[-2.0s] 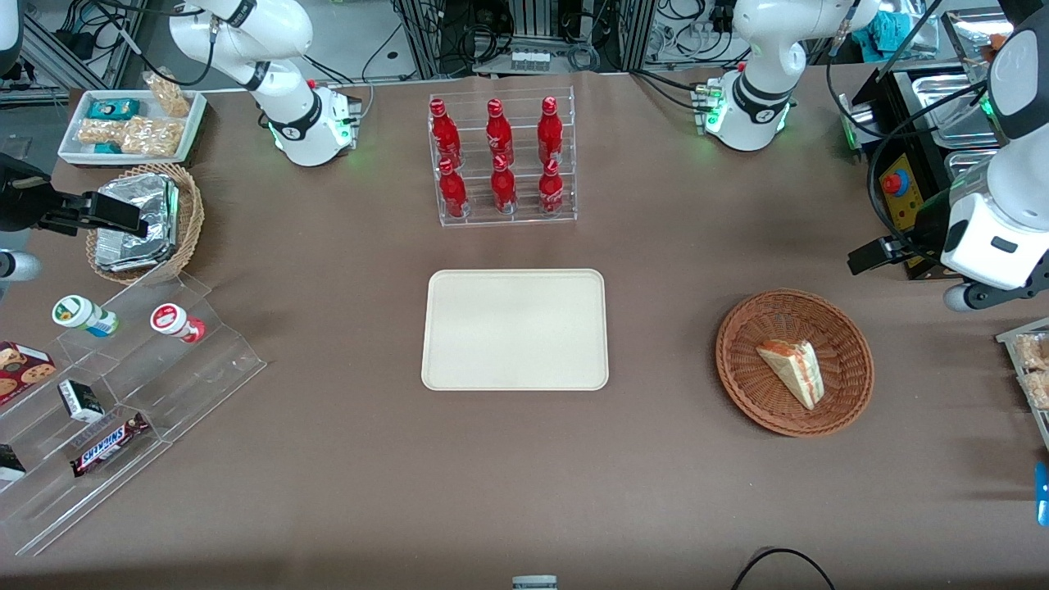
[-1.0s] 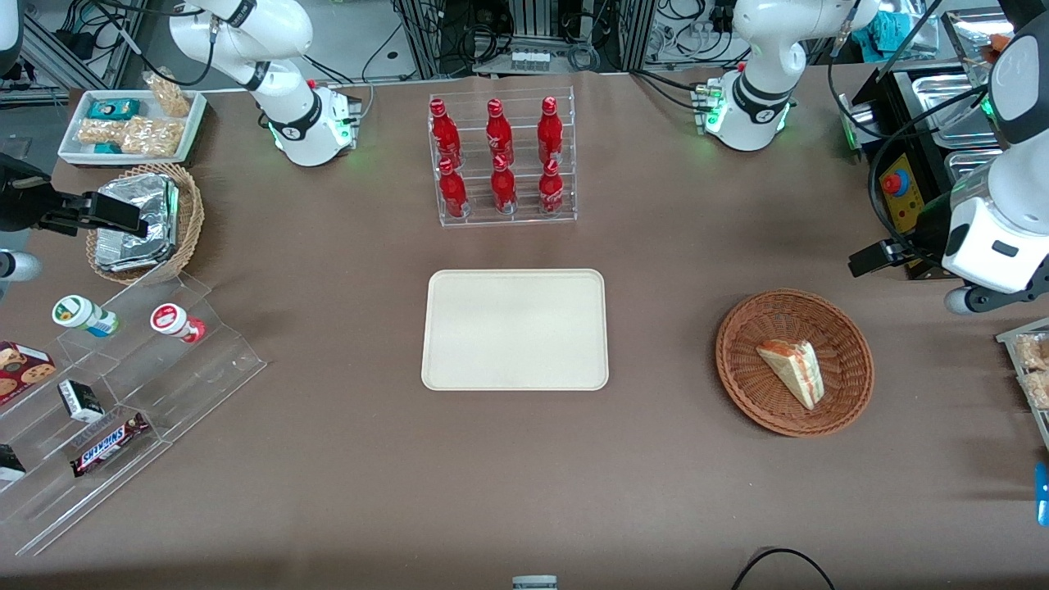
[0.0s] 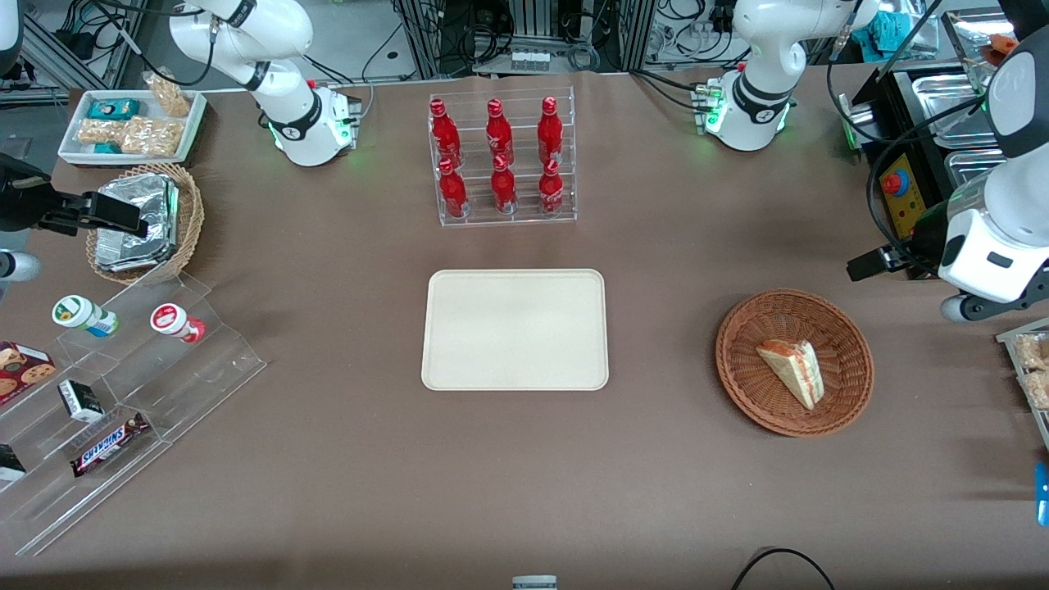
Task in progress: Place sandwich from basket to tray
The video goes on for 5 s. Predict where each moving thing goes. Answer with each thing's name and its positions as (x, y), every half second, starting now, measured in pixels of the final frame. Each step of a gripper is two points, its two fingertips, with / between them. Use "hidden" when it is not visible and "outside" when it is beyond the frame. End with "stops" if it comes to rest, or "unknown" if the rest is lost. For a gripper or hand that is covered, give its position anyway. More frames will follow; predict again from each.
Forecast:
gripper: (854, 273)/(911, 254) (842, 283)/(896, 260) (832, 295)/(882, 269) (802, 344)/(842, 316) (786, 360)/(821, 328) (775, 370)/(807, 341) (784, 369)/(816, 340) (780, 367)/(811, 338) (777, 367)/(806, 340) (789, 358)/(798, 350) (792, 358)/(797, 353)

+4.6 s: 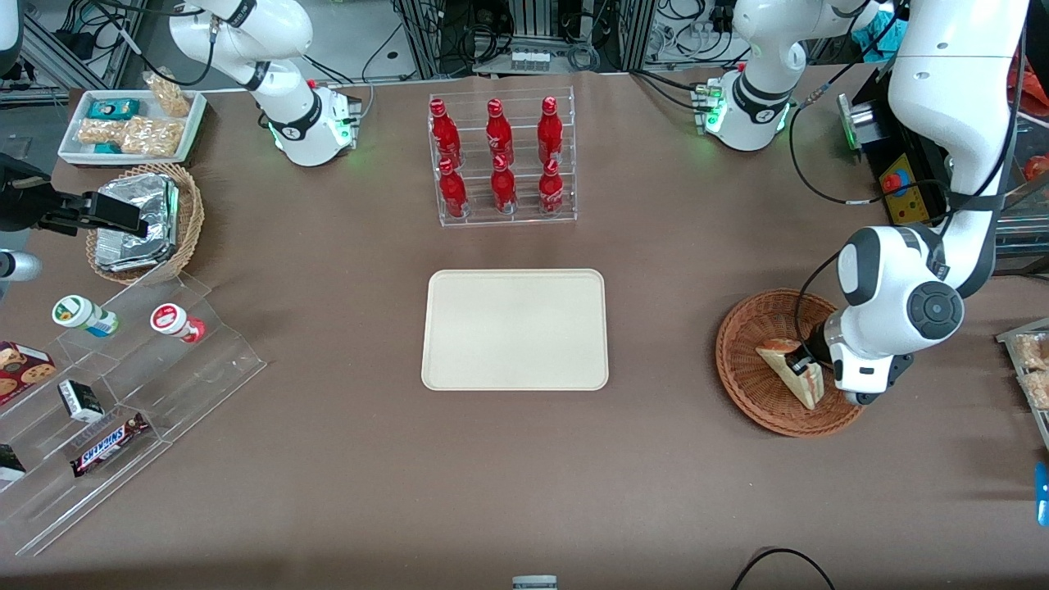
triangular sandwich: (793, 370) (781, 364) (769, 357) (712, 343) (621, 324) (555, 311) (524, 314) stops
gripper: (789, 358)/(798, 350) (793, 359)/(798, 355) (770, 349)/(776, 345) (723, 328)/(730, 325) (622, 296)/(628, 295) (549, 284)/(556, 283) (516, 290)/(531, 289) (507, 312)/(549, 304) (577, 325)/(624, 311) (746, 293)/(800, 276) (813, 247)/(870, 232)

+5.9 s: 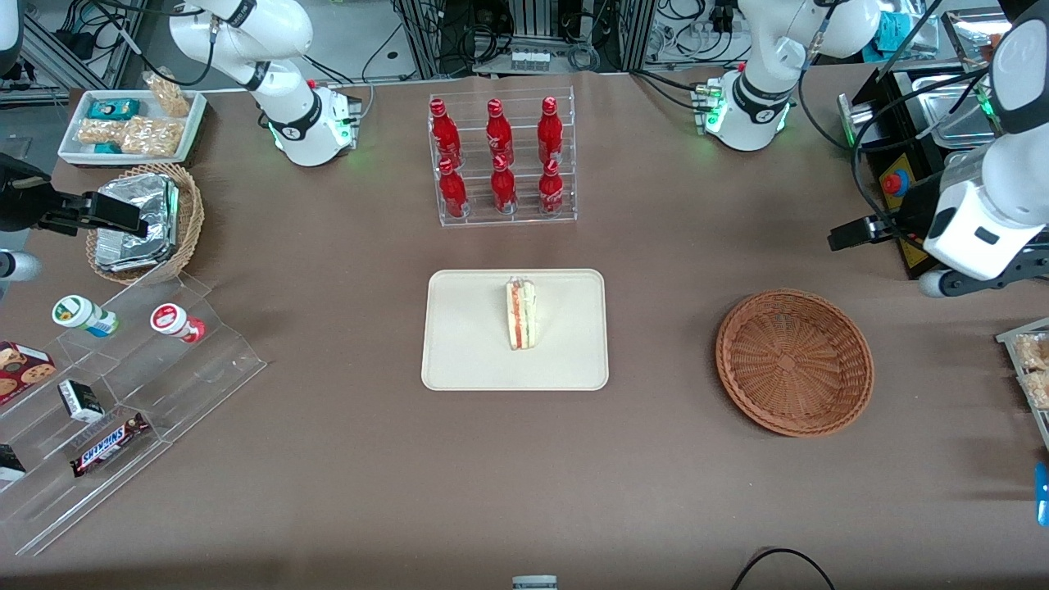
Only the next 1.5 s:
gripper: (835, 243)/(893, 228) (855, 233)/(917, 221) (844, 204)/(911, 197) (848, 204)/(916, 195)

